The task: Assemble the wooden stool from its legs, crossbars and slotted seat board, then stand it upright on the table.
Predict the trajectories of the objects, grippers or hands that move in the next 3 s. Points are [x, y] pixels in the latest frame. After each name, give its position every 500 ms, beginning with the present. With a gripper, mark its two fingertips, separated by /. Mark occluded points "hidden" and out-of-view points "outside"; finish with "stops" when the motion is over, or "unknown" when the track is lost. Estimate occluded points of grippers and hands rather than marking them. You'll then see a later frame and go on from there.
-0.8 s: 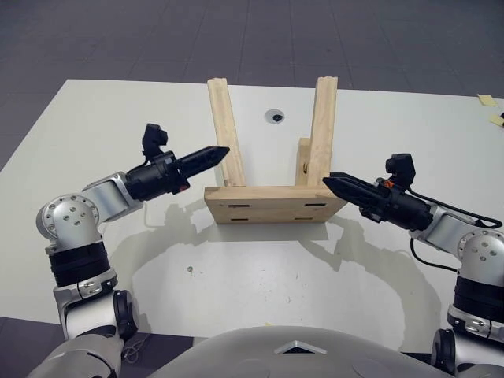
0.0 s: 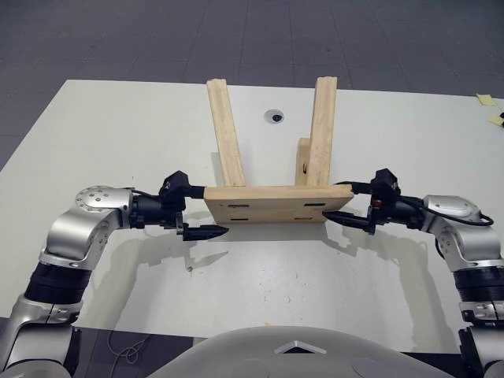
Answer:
wooden stool: [276, 160] [276, 163] [277, 150] [285, 108] [308, 94] [334, 104] [339, 102]
left gripper: [229, 229]/[226, 193] [232, 217]/[229, 200] [222, 171]/[220, 161] [227, 88]/[223, 92] [208, 59]/[195, 73] [171, 71]/[143, 86] [165, 76]/[117, 85]
right gripper: [322, 213]/[331, 185] [310, 223]/[317, 204] [317, 190]/[324, 177] [344, 104]/[345, 108] [381, 74]/[388, 92] [419, 106]/[442, 131] [449, 164]/[486, 194]

